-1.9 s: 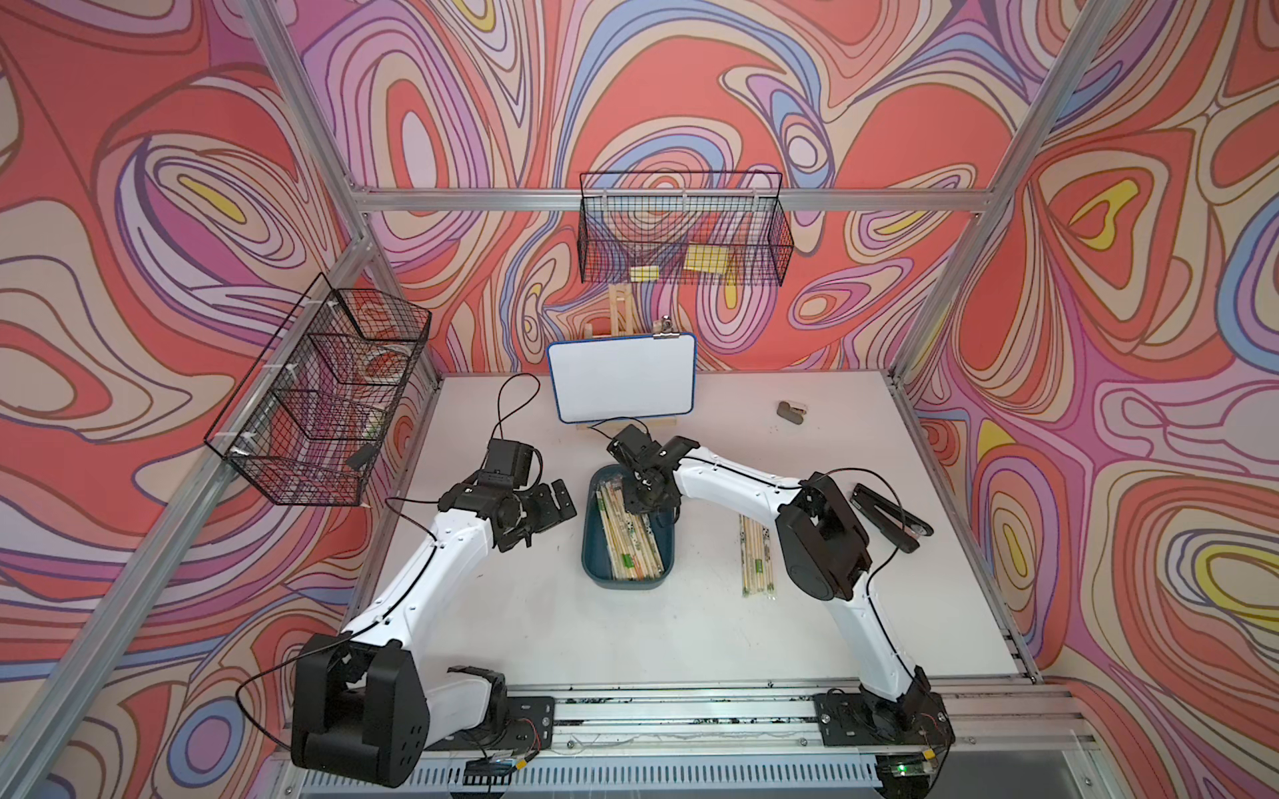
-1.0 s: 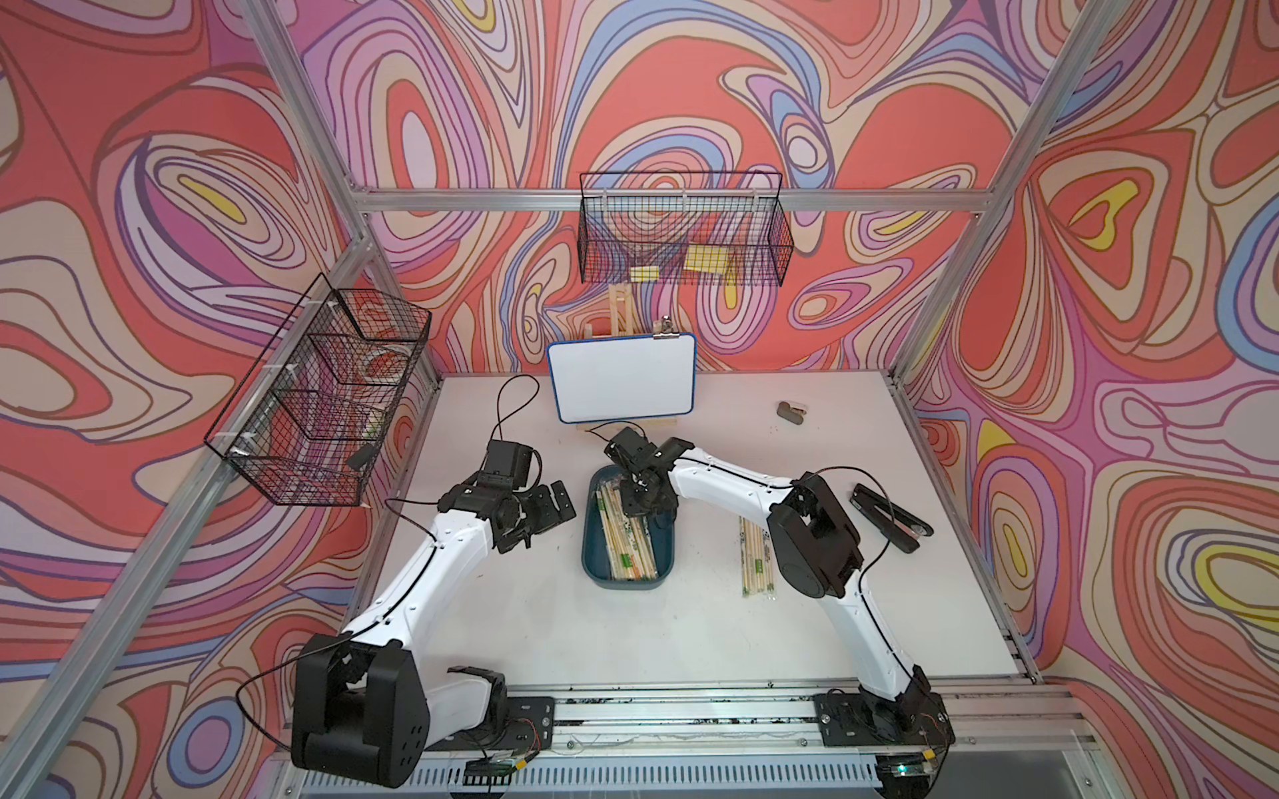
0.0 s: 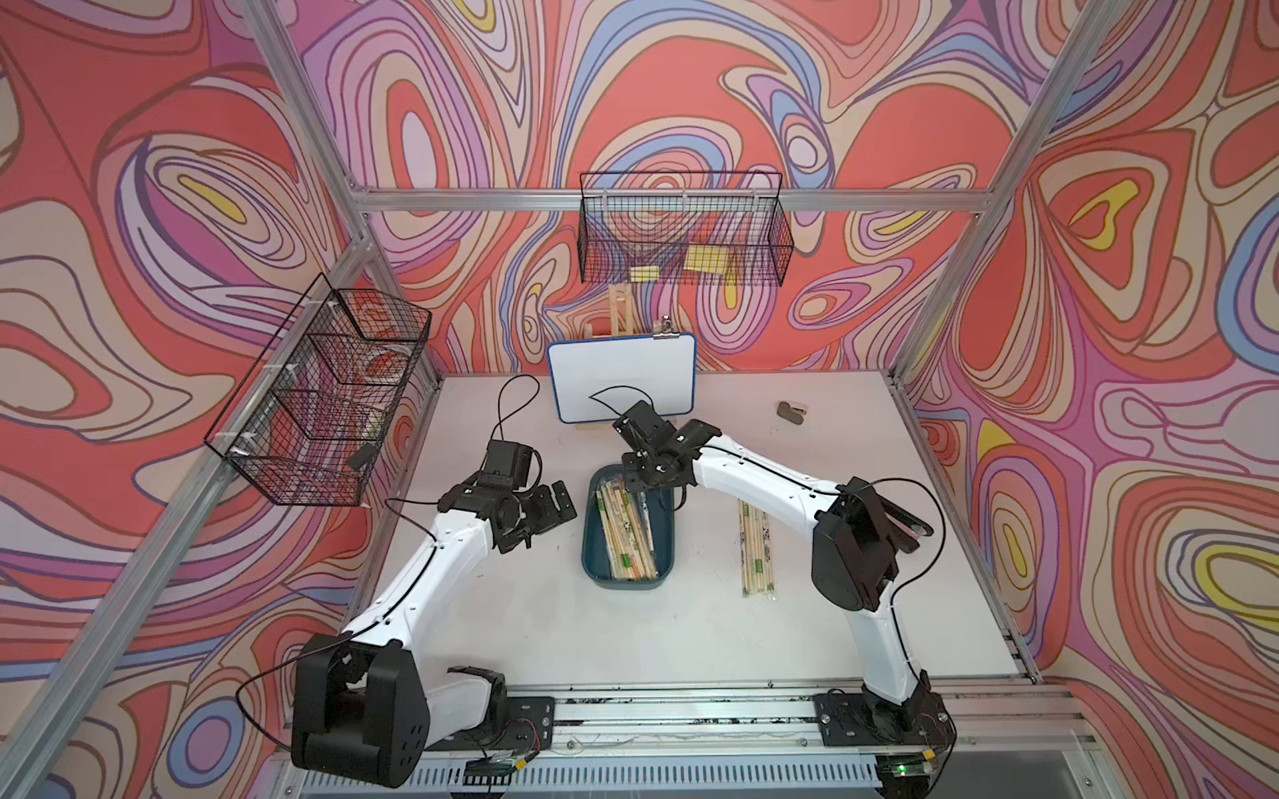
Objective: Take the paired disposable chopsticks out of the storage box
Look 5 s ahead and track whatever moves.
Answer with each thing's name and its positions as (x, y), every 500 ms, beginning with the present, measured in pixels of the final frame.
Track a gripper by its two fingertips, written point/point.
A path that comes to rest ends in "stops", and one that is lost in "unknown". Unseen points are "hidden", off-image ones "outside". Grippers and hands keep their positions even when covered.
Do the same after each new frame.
wrapped chopstick pair: (646, 515) (659, 511) (711, 540) (731, 550) stops
right gripper: (639, 491)/(646, 491) (655, 485)/(661, 485) (705, 517)/(711, 517) (723, 530)/(729, 530) (728, 532)/(734, 532) (731, 533)/(737, 533) (727, 533)/(736, 533) (698, 512)/(710, 512) (671, 501)/(683, 501) (655, 507)/(666, 506) (638, 513)/(648, 511)

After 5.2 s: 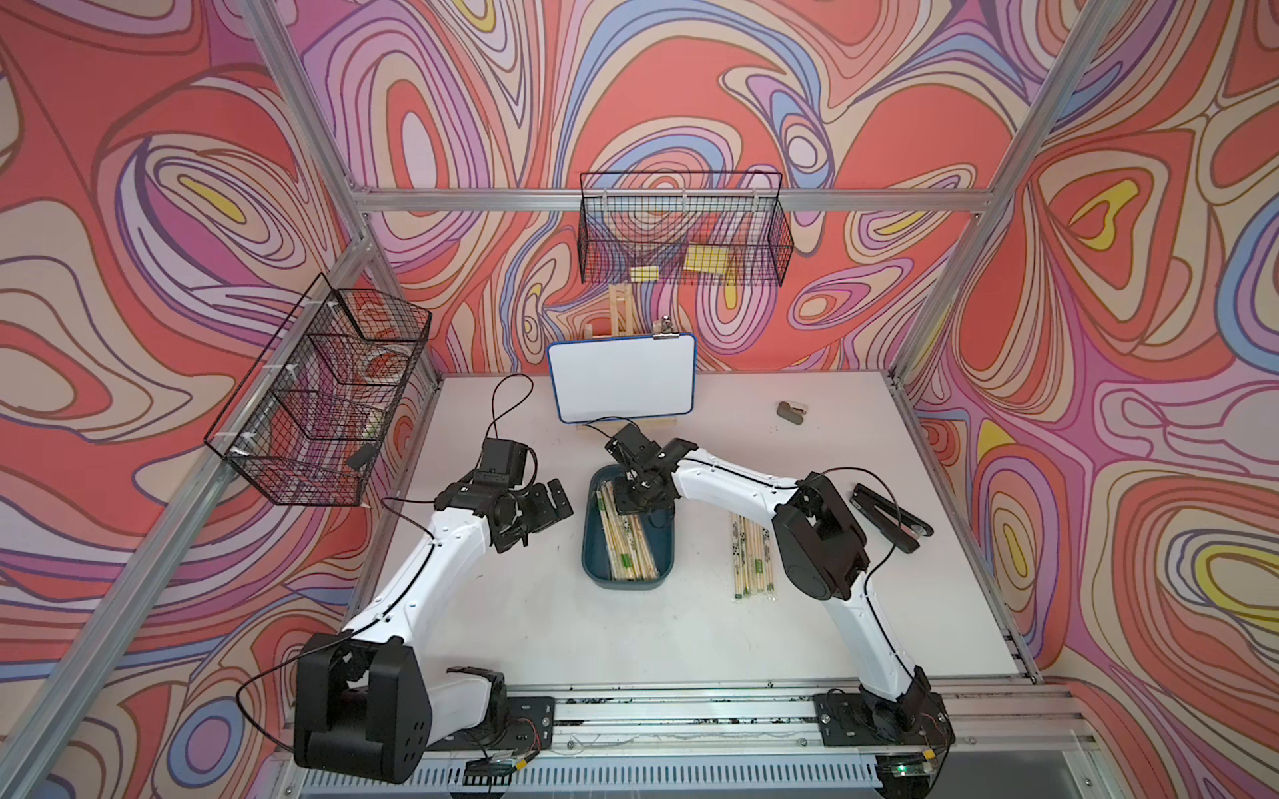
wrapped chopstick pair: (637, 531) (641, 528) (663, 532) (690, 539) (717, 545) (723, 551) stops
right gripper: (632, 515)/(642, 513) (635, 510)/(642, 508) (657, 513)/(663, 511) (684, 517)/(690, 516) (712, 521)/(717, 521) (717, 529)/(723, 529) (717, 533)/(726, 533) (717, 535)/(727, 535) (677, 517)/(688, 516) (637, 499)/(649, 497) (631, 516)/(643, 514)

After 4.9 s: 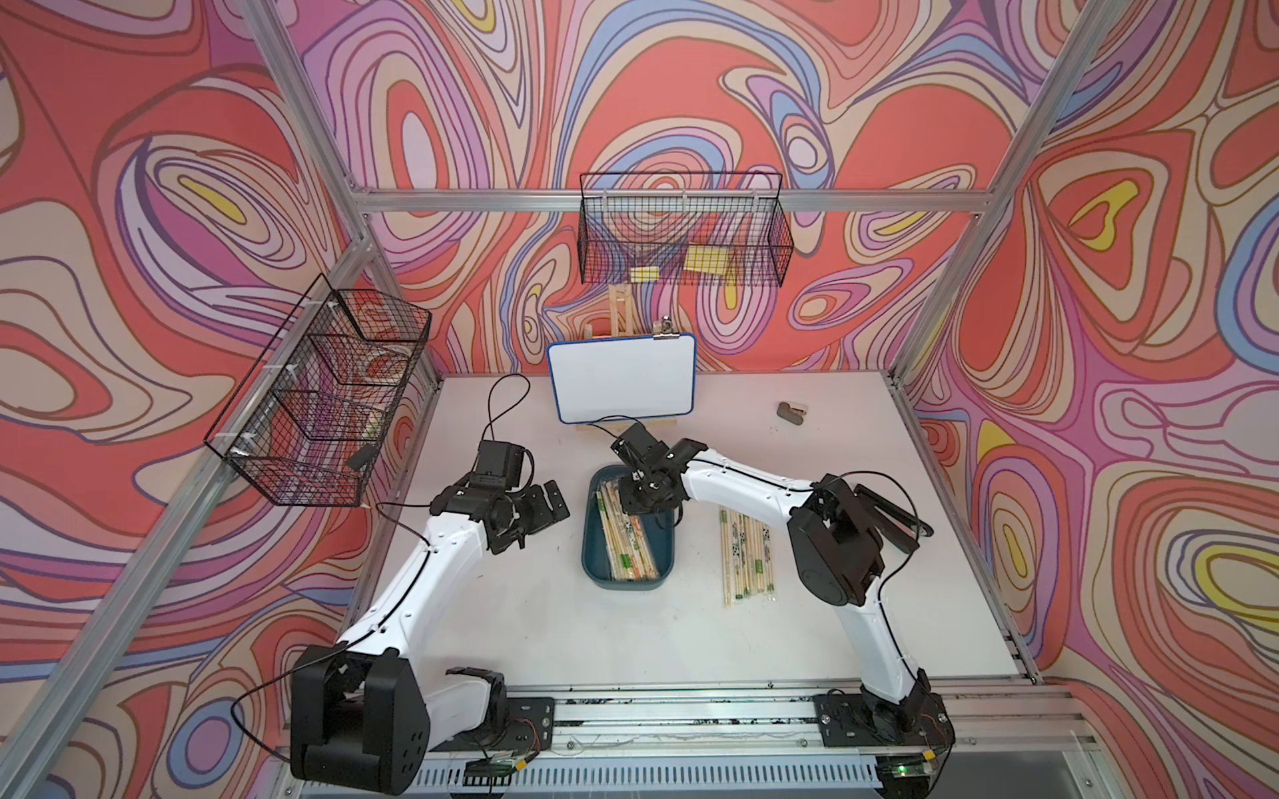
wrapped chopstick pair: (636, 529) (636, 529) (636, 529) (639, 526) (667, 520) (690, 532) (711, 547) (718, 555) stops
right gripper: (632, 515)/(643, 513) (630, 518)/(641, 516) (634, 520)/(640, 518) (635, 509)/(641, 507) (661, 496)/(667, 495) (684, 509)/(690, 509) (705, 529)/(711, 529) (711, 539)/(719, 539) (708, 541)/(719, 541) (690, 525)/(702, 525) (652, 506)/(664, 506)

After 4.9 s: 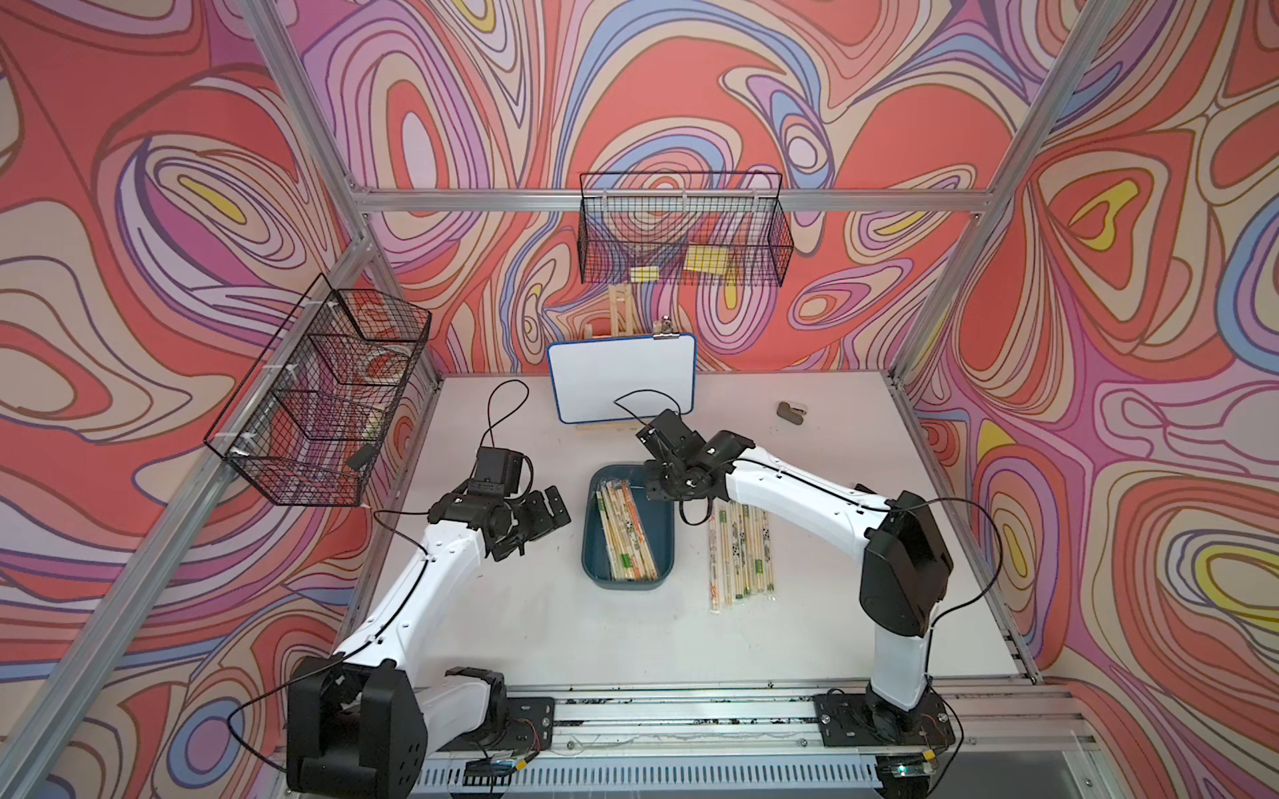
wrapped chopstick pair: (626, 531) (626, 531) (626, 531) (626, 531) (626, 531) (626, 531) (630, 526) (647, 515) (659, 507) (630, 504) (622, 510)
right gripper: (659, 501)/(671, 501) (621, 525)/(633, 523) (620, 530)/(632, 528) (620, 533)/(632, 531) (622, 533)/(630, 531) (624, 533)/(630, 531) (625, 523)/(632, 522) (641, 507)/(647, 507) (653, 496)/(659, 495) (627, 499)/(630, 493) (618, 498)/(622, 492)

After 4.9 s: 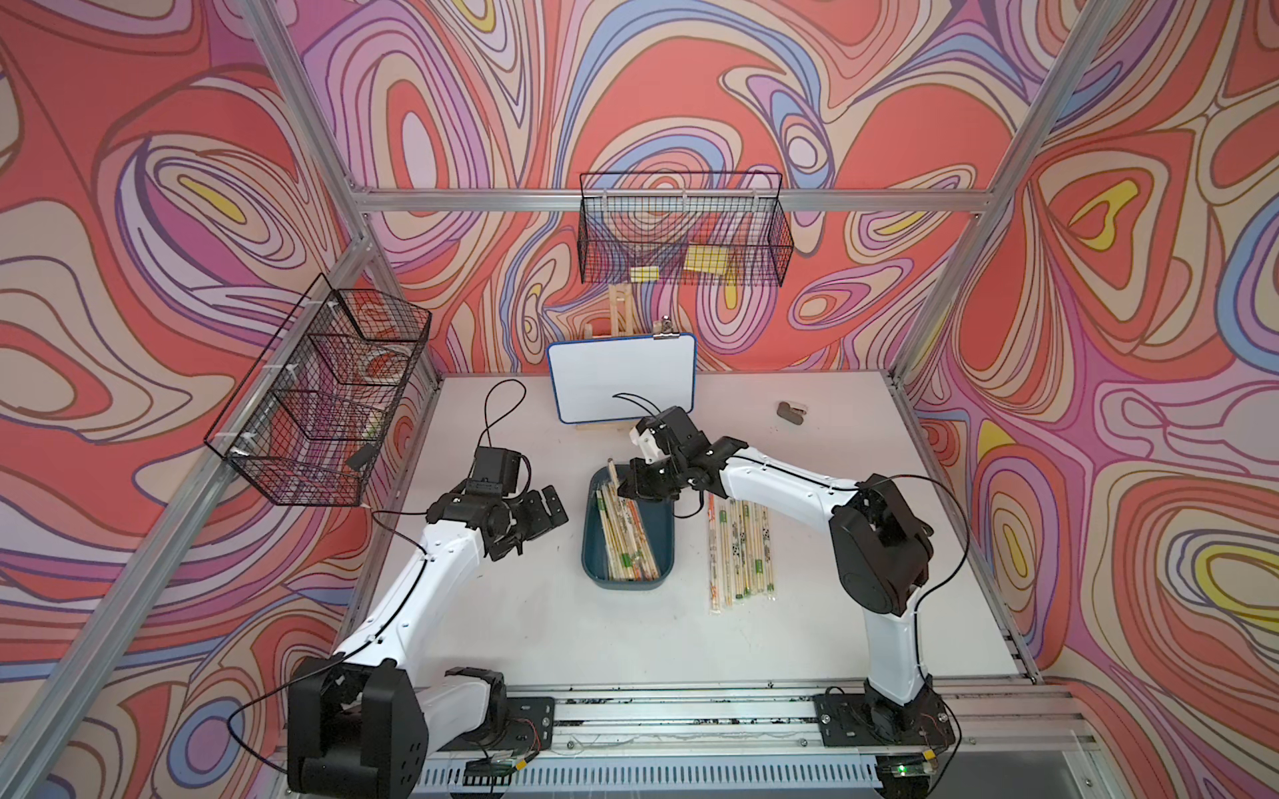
wrapped chopstick pair: (621, 507) (626, 522) (630, 527) (630, 523) (627, 513) (659, 505) (696, 525) (698, 542) (699, 549) stops
right gripper: (618, 495)/(621, 489) (619, 507)/(624, 501) (623, 512)/(628, 506) (624, 509)/(628, 503) (622, 498)/(626, 493) (655, 491)/(659, 487) (691, 515)/(698, 511) (692, 530)/(700, 528) (693, 535)/(701, 533) (693, 537)/(705, 537) (679, 517)/(689, 517)

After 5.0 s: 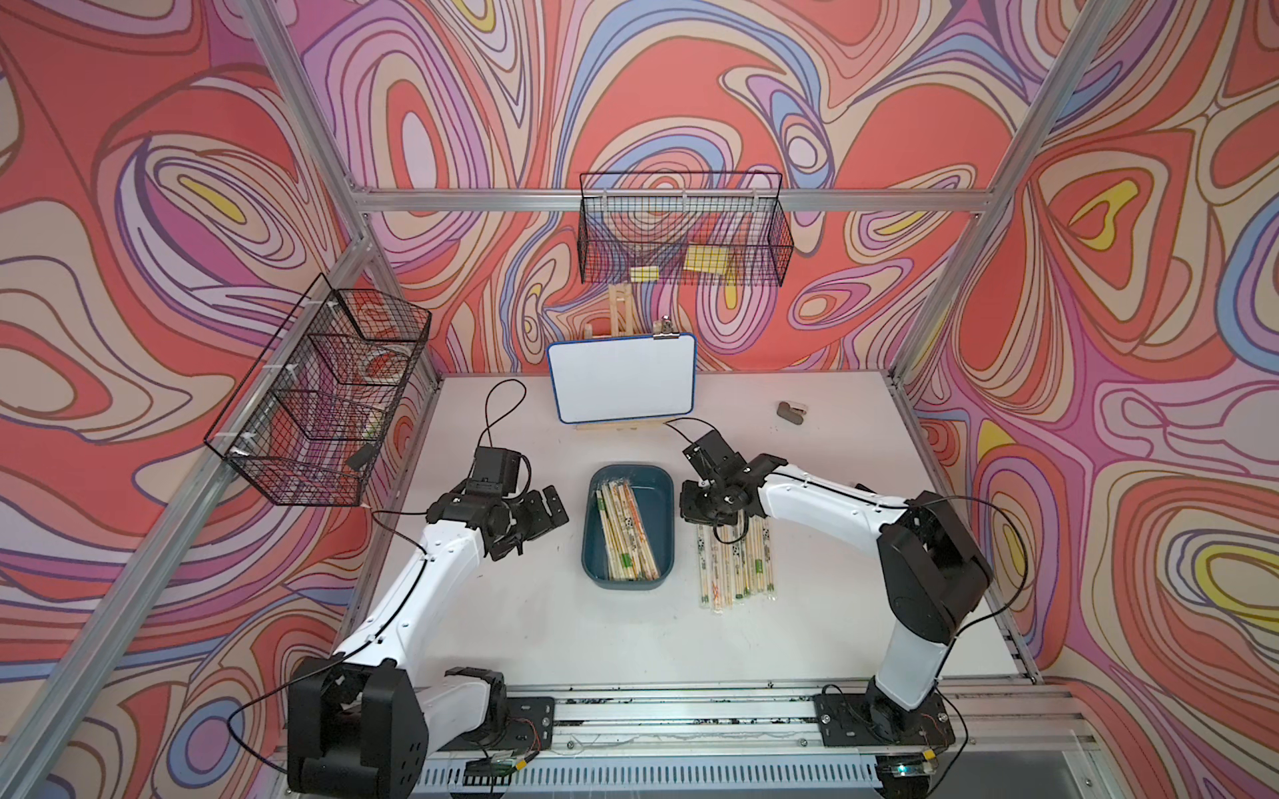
wrapped chopstick pair: (618, 531) (618, 531) (618, 531) (618, 531) (618, 531) (623, 519) (640, 512) (664, 515) (674, 530) (685, 545) (691, 555)
right gripper: (681, 517)/(691, 517) (640, 506)/(650, 506) (613, 524)/(625, 524) (610, 531)/(622, 531) (613, 531)/(620, 529) (619, 521)/(625, 519) (636, 507)/(642, 506) (659, 504)/(665, 504) (669, 520)/(675, 520) (679, 537)/(685, 537) (685, 545)/(691, 545)

